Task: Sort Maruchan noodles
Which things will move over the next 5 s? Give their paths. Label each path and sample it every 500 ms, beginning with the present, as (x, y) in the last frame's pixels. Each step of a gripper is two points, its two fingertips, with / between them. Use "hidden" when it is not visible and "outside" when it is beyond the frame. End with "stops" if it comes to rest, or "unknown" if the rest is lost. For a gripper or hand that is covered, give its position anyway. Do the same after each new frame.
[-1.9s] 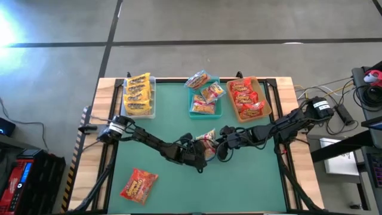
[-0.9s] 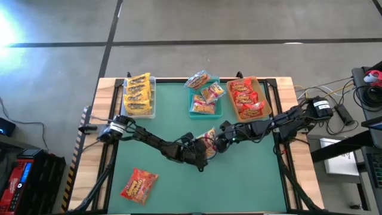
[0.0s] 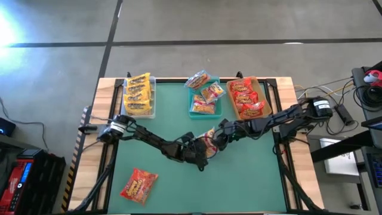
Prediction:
clear noodle packet with red and yellow label: (207, 143) (207, 143) (207, 143) (208, 143) (209, 142) (210, 141) (210, 140) (212, 122) (213, 101) stops
robot's left gripper: (203, 144)/(205, 148) (203, 144)/(205, 148) (204, 143)/(206, 146) (203, 141)/(205, 145) (202, 140)/(205, 144) (201, 139)/(203, 143) (194, 137)/(196, 140) (190, 135)/(193, 138) (190, 131)/(193, 134) stops
robot's right gripper: (212, 142)/(217, 137) (208, 145)/(213, 140) (209, 144)/(212, 140) (210, 144)/(212, 141) (211, 144)/(212, 142) (212, 144)/(213, 143) (213, 142)/(214, 141) (214, 126)/(215, 125) (218, 99)/(219, 98) (216, 97)/(218, 95) (213, 95)/(217, 91)

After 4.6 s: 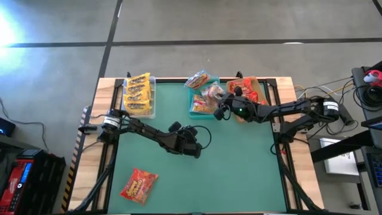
red Maruchan ramen packet: (139, 186) (139, 186) (139, 186) (139, 186) (139, 186) (139, 186) (142, 184) (152, 178) (178, 162) (194, 159) (198, 158)
robot's left gripper: (190, 129)/(193, 132) (190, 130)/(193, 133) (190, 134)/(193, 137) (167, 154)/(168, 158) (138, 186)/(139, 190) (125, 195)/(127, 199) (125, 192)/(127, 195) (139, 177)/(141, 180) (167, 159)/(168, 162) (191, 158)/(191, 161) (190, 175)/(190, 179)
robot's right gripper: (215, 97)/(217, 94) (214, 97)/(218, 92) (214, 115)/(216, 110) (213, 134)/(215, 129) (215, 138)/(216, 132) (215, 138)/(217, 132) (216, 138)/(218, 133) (216, 138)/(218, 133) stops

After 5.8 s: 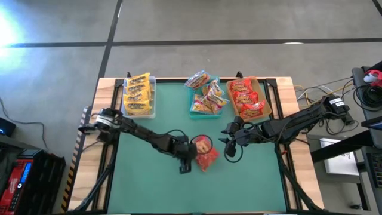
red Maruchan ramen packet: (204, 153) (208, 151) (212, 149) (213, 149) (213, 150) (211, 150) stops
robot's left gripper: (191, 156)/(191, 159) (194, 158)/(194, 161) (208, 153)/(208, 157) (205, 150)/(206, 153) (204, 151)/(205, 154) (202, 152)/(203, 156) (201, 153)/(202, 156) (202, 152)/(202, 155) stops
robot's right gripper: (219, 139)/(221, 133) (220, 138)/(223, 133) (222, 140)/(225, 135) (225, 146)/(228, 141) (226, 152)/(229, 146) (229, 148)/(233, 142) (219, 149)/(224, 142) (215, 150)/(221, 144) (210, 152)/(216, 146) stops

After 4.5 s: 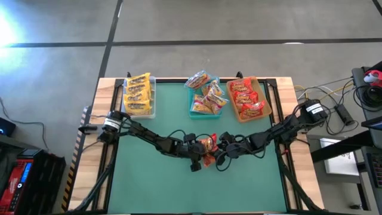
red Maruchan ramen packet: (208, 150) (209, 150) (210, 149) (213, 142) (219, 115) (233, 88) (242, 85) (244, 89) (244, 92) stops
robot's left gripper: (203, 151)/(203, 154) (204, 152)/(205, 155) (200, 149)/(201, 153) (199, 147)/(200, 151) (198, 145)/(200, 149) (198, 144)/(199, 147) (198, 143)/(199, 147) (198, 143)/(199, 146) (198, 143)/(199, 146) (195, 141)/(196, 144) (176, 127)/(178, 130)
robot's right gripper: (209, 153)/(214, 147) (211, 152)/(214, 148) (212, 151)/(215, 147) (215, 143)/(218, 139) (219, 120)/(222, 117) (232, 90)/(237, 88) (243, 83)/(249, 82) (244, 90)/(250, 88) (242, 94)/(248, 92) (236, 101)/(241, 98) (234, 106)/(238, 101)

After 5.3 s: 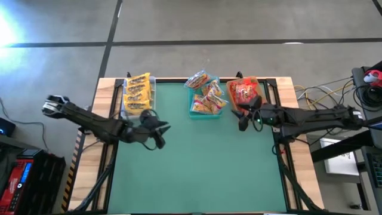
robot's left gripper: (169, 123)/(170, 126) (158, 117)/(160, 120) (155, 119)/(157, 121) (154, 120)/(156, 121) (154, 120)/(156, 122) (154, 120)/(156, 122) (154, 120)/(156, 122) (154, 120)/(156, 122) (154, 120)/(156, 122) (154, 119)/(155, 121) (150, 114)/(151, 116)
robot's right gripper: (232, 109)/(236, 104) (230, 118)/(234, 112) (230, 125)/(234, 120) (231, 127)/(234, 121) (231, 128)/(234, 123) (232, 128)/(236, 122) (236, 126)/(239, 120) (239, 123)/(242, 117) stops

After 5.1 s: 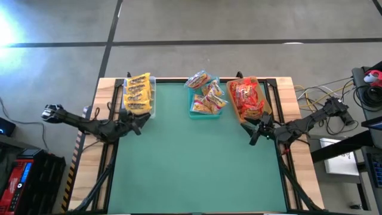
robot's left gripper: (150, 113)/(150, 115) (146, 110)/(146, 111) (143, 108)/(143, 109) stops

